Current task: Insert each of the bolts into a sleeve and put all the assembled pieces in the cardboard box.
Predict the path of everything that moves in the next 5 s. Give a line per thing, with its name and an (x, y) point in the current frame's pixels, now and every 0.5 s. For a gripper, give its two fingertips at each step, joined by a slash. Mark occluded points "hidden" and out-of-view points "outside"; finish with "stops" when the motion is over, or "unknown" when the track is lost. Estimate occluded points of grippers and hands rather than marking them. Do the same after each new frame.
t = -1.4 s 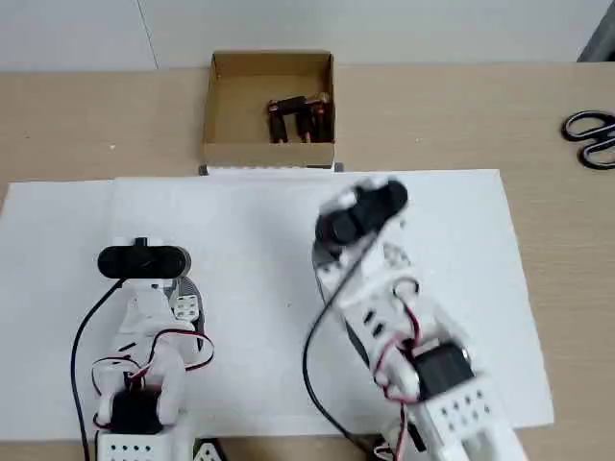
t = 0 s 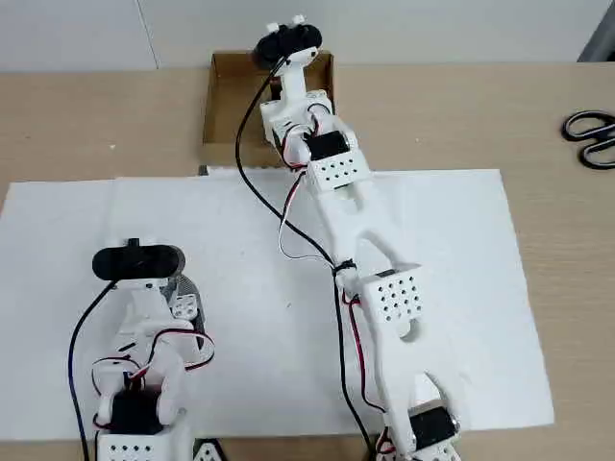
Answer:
right gripper: (278, 111)/(290, 108) (279, 120)/(293, 114) (280, 117)/(300, 110) (286, 134)/(306, 128) (329, 172)/(347, 168) (372, 210)/(388, 208) (415, 248)/(430, 248) (405, 295)/(419, 294) (399, 297)/(411, 295) (405, 287)/(416, 286) (415, 280)/(427, 279)

